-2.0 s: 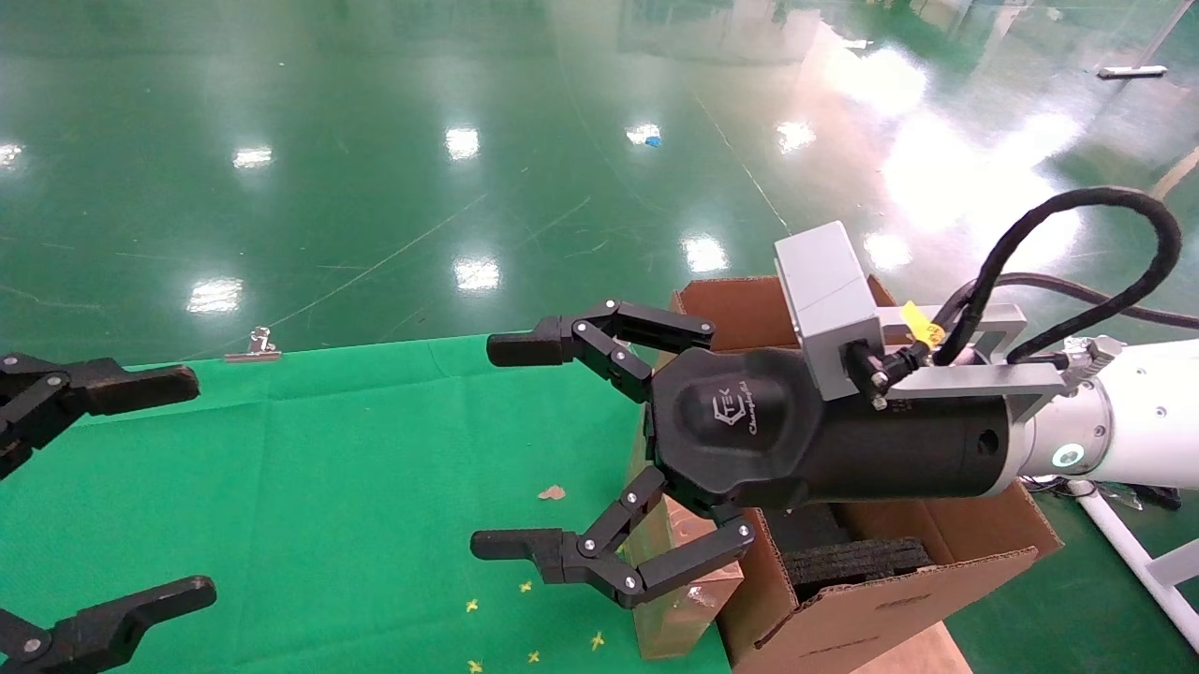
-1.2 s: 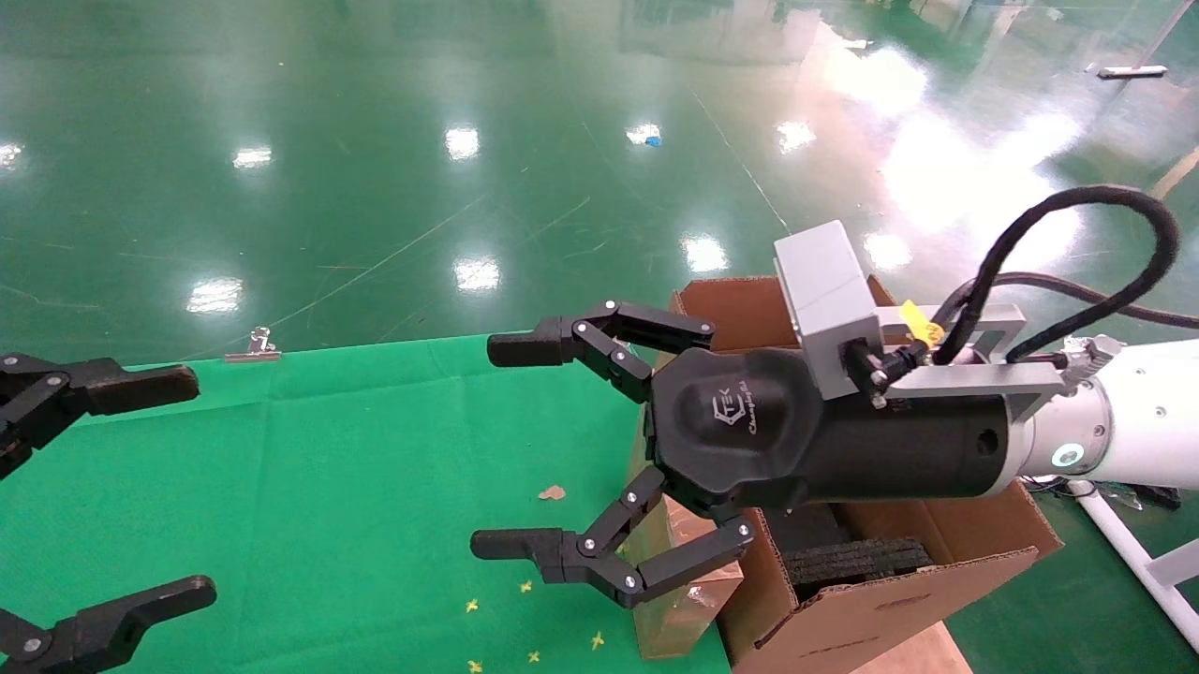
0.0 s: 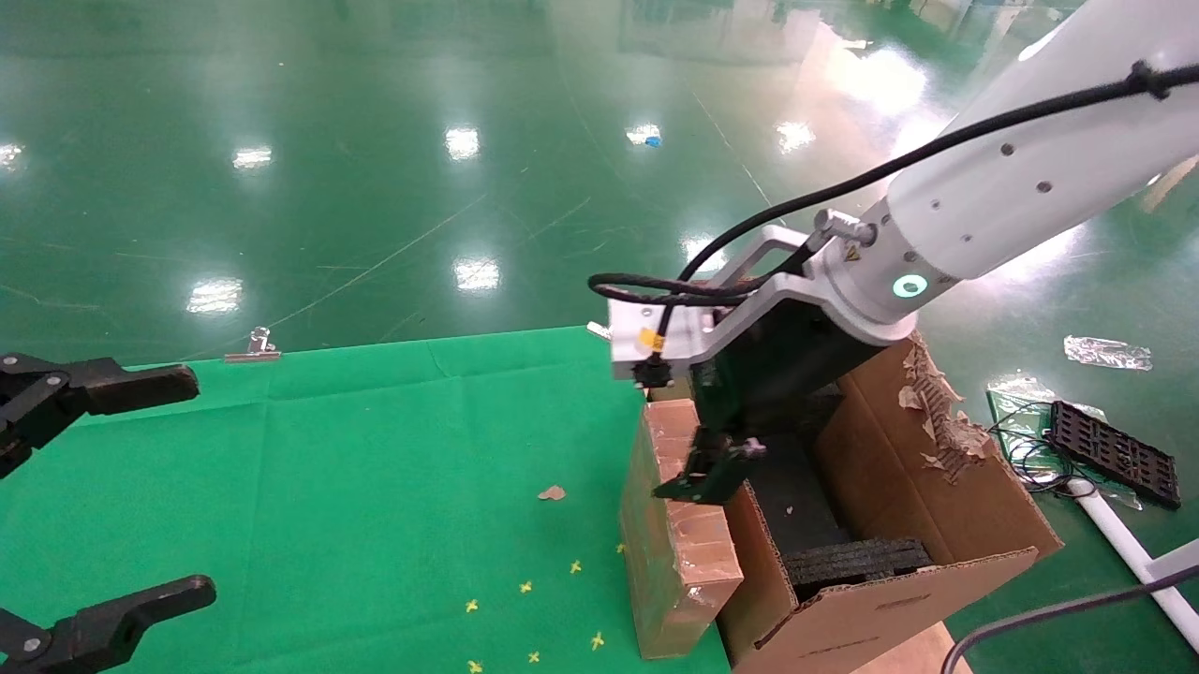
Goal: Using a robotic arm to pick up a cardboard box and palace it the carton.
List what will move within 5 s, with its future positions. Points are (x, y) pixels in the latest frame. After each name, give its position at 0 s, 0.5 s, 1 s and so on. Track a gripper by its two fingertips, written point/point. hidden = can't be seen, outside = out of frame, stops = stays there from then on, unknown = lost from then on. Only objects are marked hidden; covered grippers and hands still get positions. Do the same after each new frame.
small brown cardboard box: (678, 528) (678, 528) (678, 528) (678, 528) (678, 528) (685, 529) (672, 424) (704, 288) (847, 344) (914, 412) (908, 438)
robot's left gripper: outside/(43, 473) outside/(43, 473) outside/(43, 473) outside/(43, 473) outside/(43, 473) (60, 672)/(53, 479) (89, 625)/(81, 502) (103, 578)/(100, 535) (104, 561)/(104, 549) (103, 577)/(100, 535) (88, 626)/(81, 501)
robot's right gripper: (645, 527)/(633, 436) (709, 557)/(691, 467) (696, 524)/(714, 447) (658, 514)/(711, 473) (653, 531)/(707, 493) (664, 544)/(708, 510) (665, 481)/(689, 459) (749, 233)/(762, 224) (877, 302)/(890, 297) (919, 390)/(933, 387) (916, 430)/(929, 428)

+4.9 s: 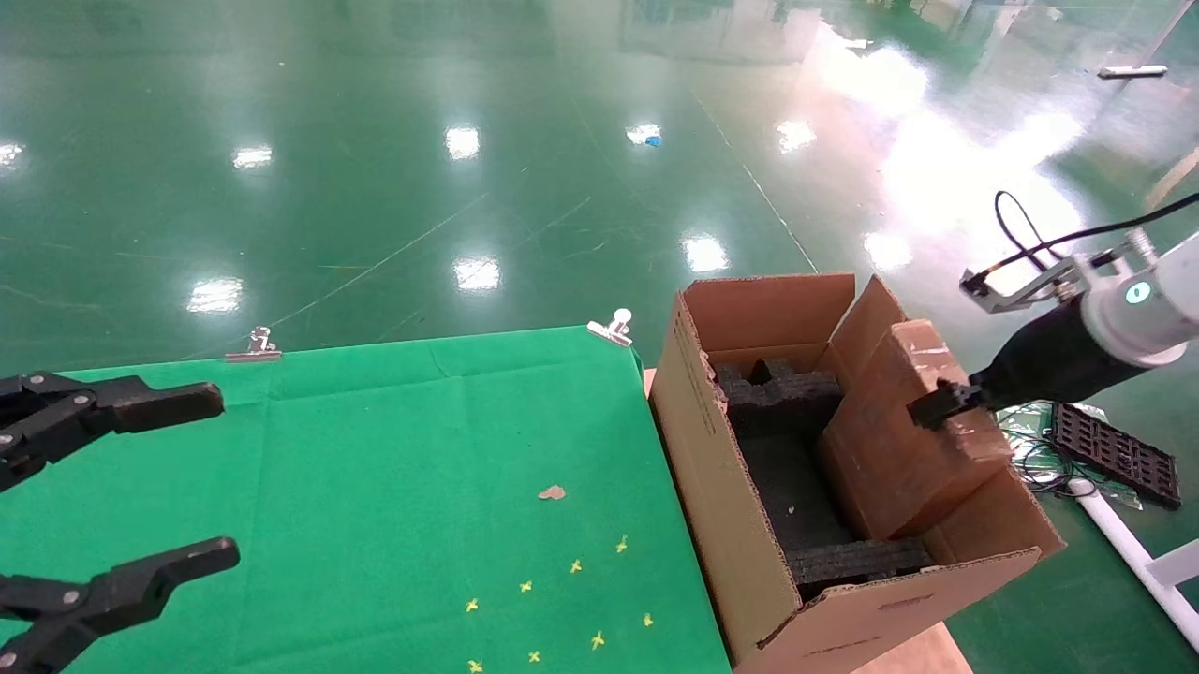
small brown cardboard box: (912, 433) (890, 459) (873, 471) (869, 472) (874, 475) (857, 479) (843, 481) stops
robot's left gripper: (94, 614)/(87, 509) (64, 667)/(56, 481) outside/(43, 474) stops
robot's right gripper: (920, 422)/(933, 420) (896, 462)/(908, 460) (868, 487)/(879, 485) (865, 483)/(877, 480) (864, 478)/(889, 472) (854, 425)/(899, 414) (861, 281)/(917, 262) (814, 265)/(863, 241) (684, 309)/(721, 273) (587, 359)/(616, 302) (523, 436)/(542, 339)

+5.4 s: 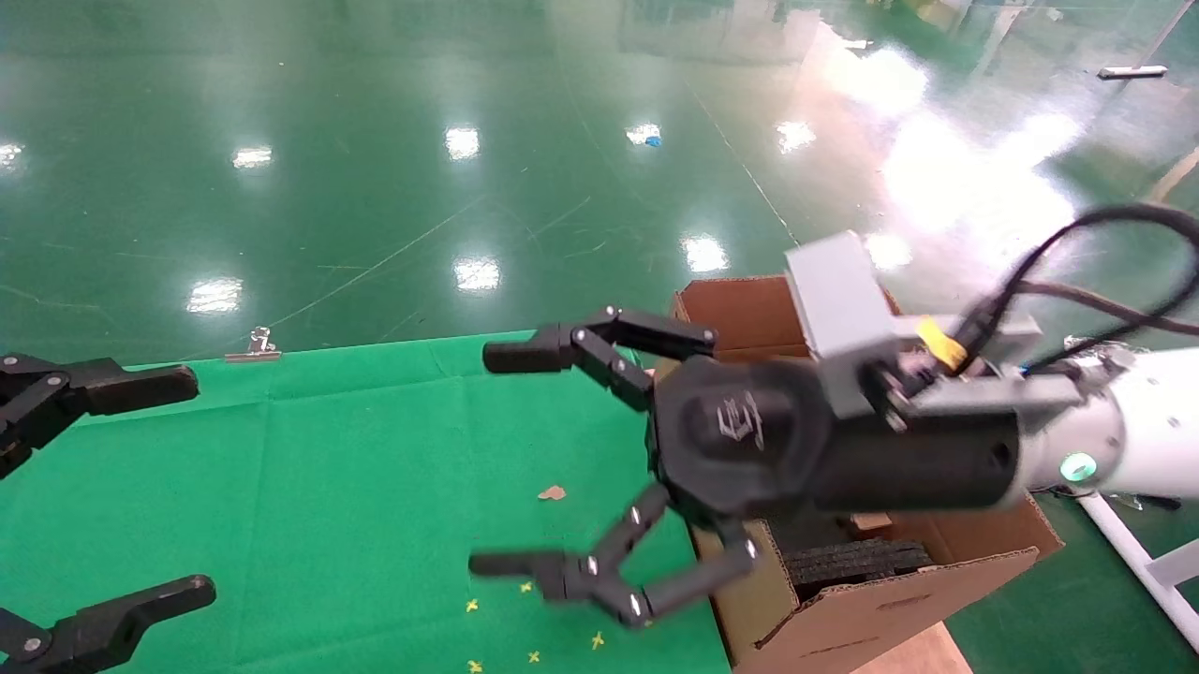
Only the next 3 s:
robot's right gripper: (501, 533)/(508, 388) (499, 560)/(503, 401) (500, 549)/(505, 396) stops

